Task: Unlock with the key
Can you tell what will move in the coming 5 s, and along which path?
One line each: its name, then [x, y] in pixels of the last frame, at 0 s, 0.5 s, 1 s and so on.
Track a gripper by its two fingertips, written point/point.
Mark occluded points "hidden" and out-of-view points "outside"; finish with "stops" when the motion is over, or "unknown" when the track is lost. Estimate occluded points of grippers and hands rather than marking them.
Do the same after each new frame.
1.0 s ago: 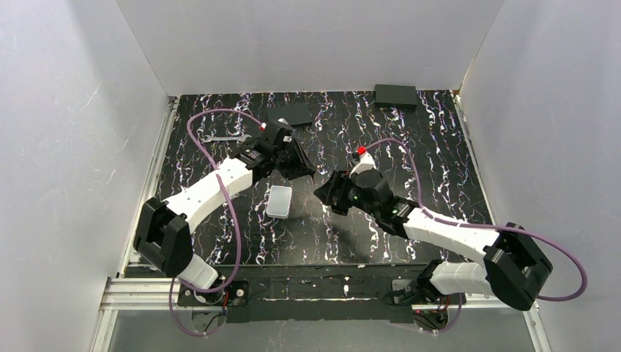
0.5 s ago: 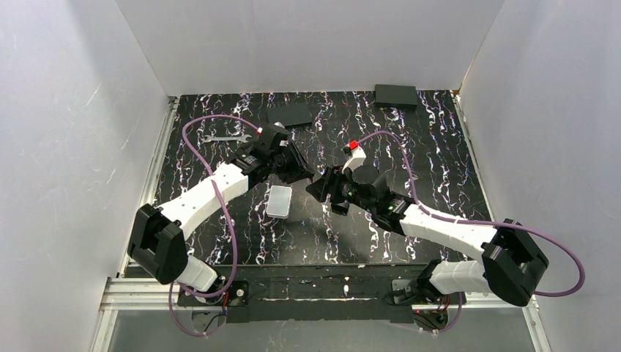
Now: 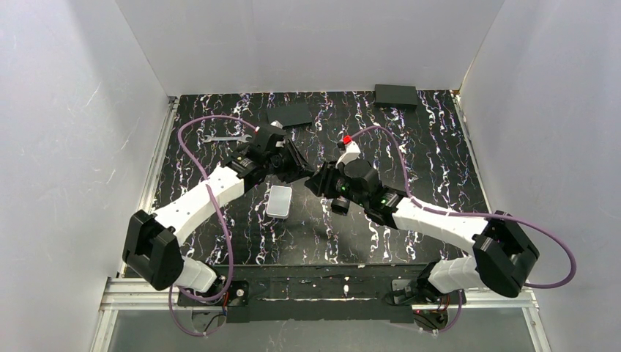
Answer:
small black-headed key: [312, 177] [313, 176] [318, 171] [313, 179] [304, 190] [292, 197] [285, 199] [283, 200] [280, 198] hidden hidden
robot's left gripper: [308, 173]/[312, 171] [307, 173]/[311, 171] [287, 179]/[308, 167] [278, 186]/[291, 170] [283, 197]/[289, 186] [280, 204]/[285, 195] [282, 204]/[285, 199] [281, 201]/[283, 199] [280, 200]/[280, 200] [269, 195]/[269, 195] [248, 202]/[248, 202]
robot's right gripper: [306, 181]/[314, 181] [310, 180]/[310, 180] [319, 179]/[319, 179] [320, 184]/[320, 184] [308, 191]/[308, 191] [296, 196]/[296, 196] [285, 198]/[285, 198] [284, 198]/[284, 198] [284, 198]/[284, 198] [285, 209]/[301, 186] [324, 169]/[353, 166]

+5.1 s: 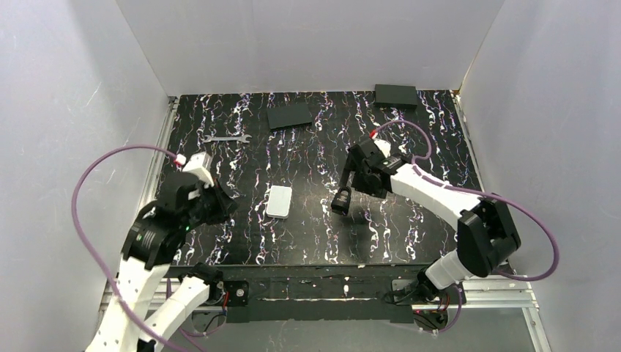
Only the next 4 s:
black padlock: [342, 200] [342, 200] [342, 200] [342, 200] [342, 200] [341, 199] [338, 191] [330, 168] [322, 136]
robot's left gripper: [238, 204]/[238, 204] [246, 219]/[246, 219] [250, 217]/[250, 217] [251, 218]/[251, 218] [251, 218]/[251, 218] [251, 218]/[251, 218] [250, 215]/[250, 215] [255, 191]/[255, 191] [263, 156]/[263, 156]
robot's right gripper: [344, 185]/[370, 193] [336, 197]/[361, 206] [329, 193]/[354, 201] [334, 199]/[351, 204] [332, 201]/[353, 205] [336, 201]/[350, 204] [325, 179]/[338, 189] [318, 155]/[323, 168] [318, 120]/[319, 139]

